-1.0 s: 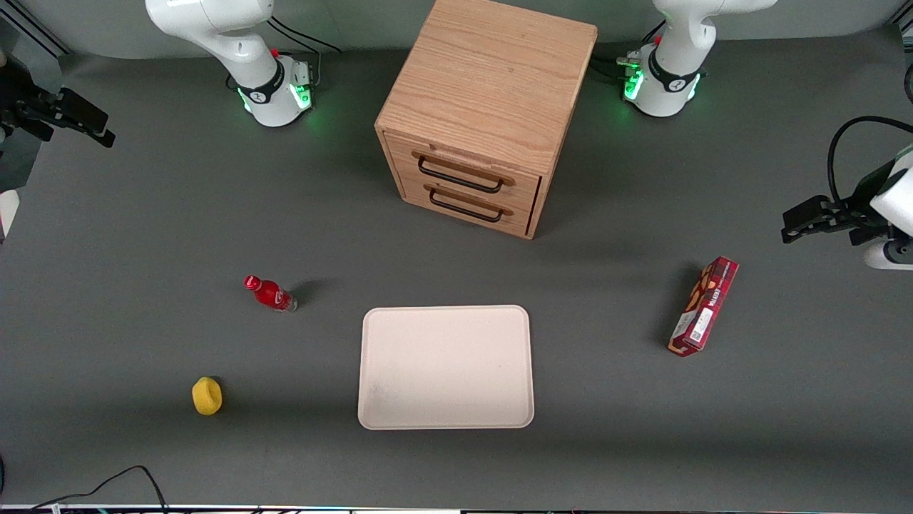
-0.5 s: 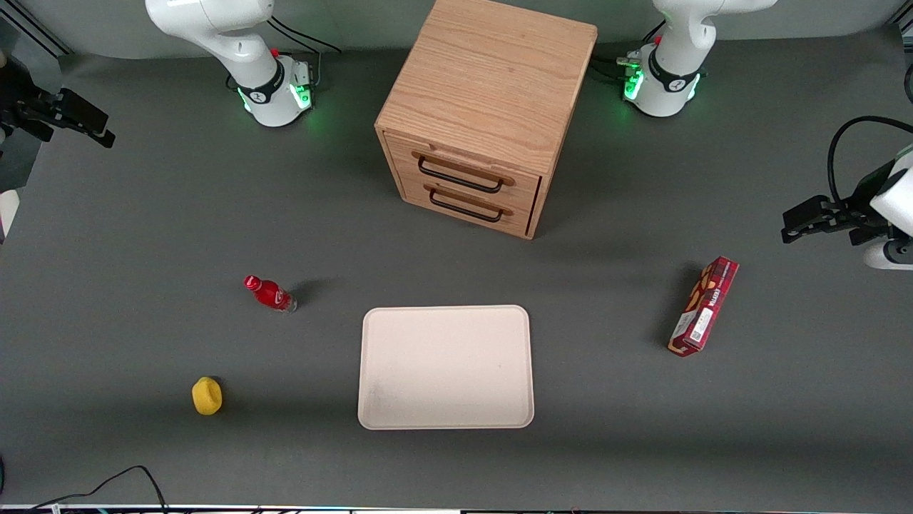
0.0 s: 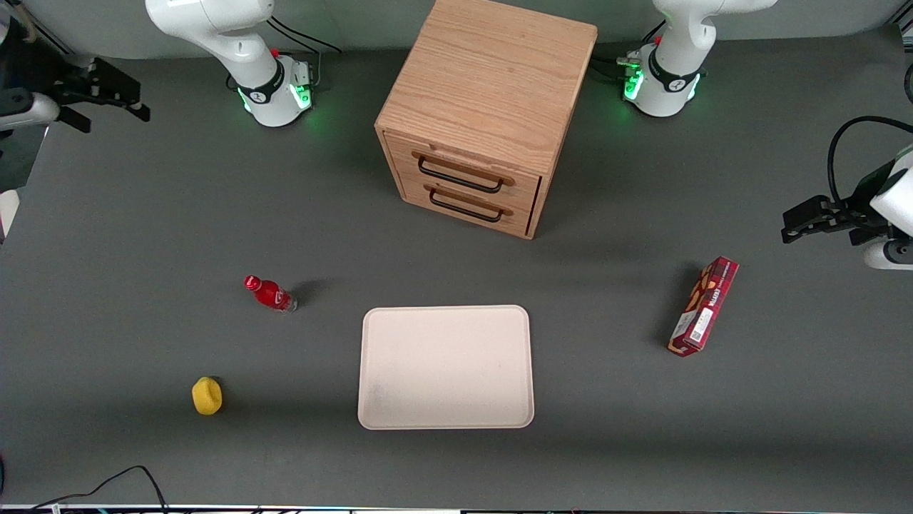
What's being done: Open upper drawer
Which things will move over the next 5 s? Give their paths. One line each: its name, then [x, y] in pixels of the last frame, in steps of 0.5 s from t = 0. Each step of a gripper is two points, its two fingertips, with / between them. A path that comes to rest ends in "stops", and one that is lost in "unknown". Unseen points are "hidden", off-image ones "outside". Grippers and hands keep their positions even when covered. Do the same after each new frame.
wooden upper drawer with black handle: [481, 124] [481, 124] [481, 124] [481, 124] [481, 124] [481, 124] [479, 130] [471, 148] [463, 170] [456, 188] [448, 210]
gripper: [93, 128]/[148, 117] [224, 143]/[255, 96] [365, 175]/[381, 126] [413, 206]/[430, 162] [436, 206]/[454, 165] [441, 213]/[460, 173] [442, 218]/[461, 179] [435, 249]/[456, 210] [417, 273]/[441, 236] [405, 290]/[430, 253] [391, 313]/[418, 277]

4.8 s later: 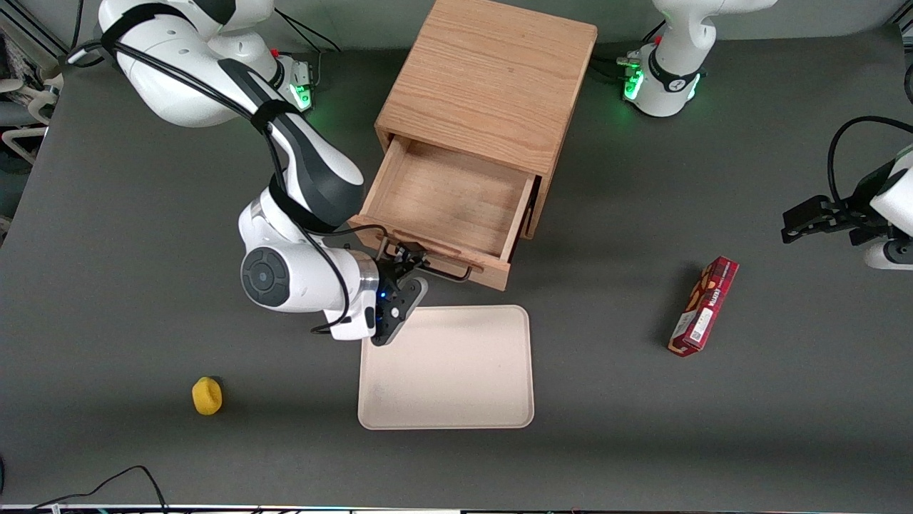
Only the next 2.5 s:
wooden upper drawer with black handle: [452, 198] [443, 222] [441, 228] stops
gripper: [400, 300]/[425, 264] [380, 326]/[407, 289] [352, 341]/[381, 297] [251, 274]/[302, 232] [99, 157]/[163, 138] [90, 141]/[144, 142]

